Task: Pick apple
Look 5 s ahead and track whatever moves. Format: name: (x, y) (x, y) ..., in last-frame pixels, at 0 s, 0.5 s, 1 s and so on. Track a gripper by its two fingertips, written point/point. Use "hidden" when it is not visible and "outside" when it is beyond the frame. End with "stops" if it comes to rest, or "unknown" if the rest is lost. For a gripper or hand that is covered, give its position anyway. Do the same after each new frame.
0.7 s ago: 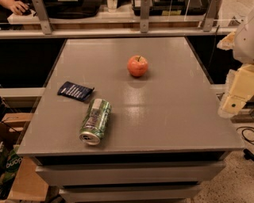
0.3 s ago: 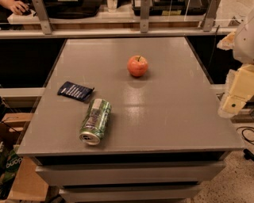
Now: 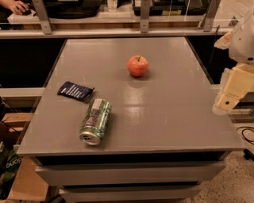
robot gripper: (217, 112)/(214, 45) (204, 105)/(206, 45) (192, 98)/(199, 44) (181, 91)/(192, 43) (176, 89)/(187, 42) (169, 89)/(179, 41) (156, 89)/(162, 42) (150, 89)/(155, 45) (146, 88)/(152, 46) (144, 87)/(150, 47) (141, 85)/(148, 49)

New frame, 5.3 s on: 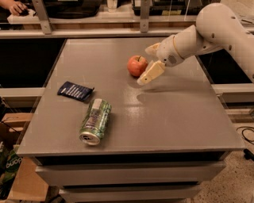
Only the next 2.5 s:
red apple: (138, 66) (137, 67) (135, 66) (135, 63) (137, 58) (138, 54)
robot gripper: (140, 83)/(146, 50) (136, 76)/(139, 57) (135, 74)/(137, 57) (136, 72)/(137, 53) (137, 67)/(139, 48) (139, 63)/(140, 44)

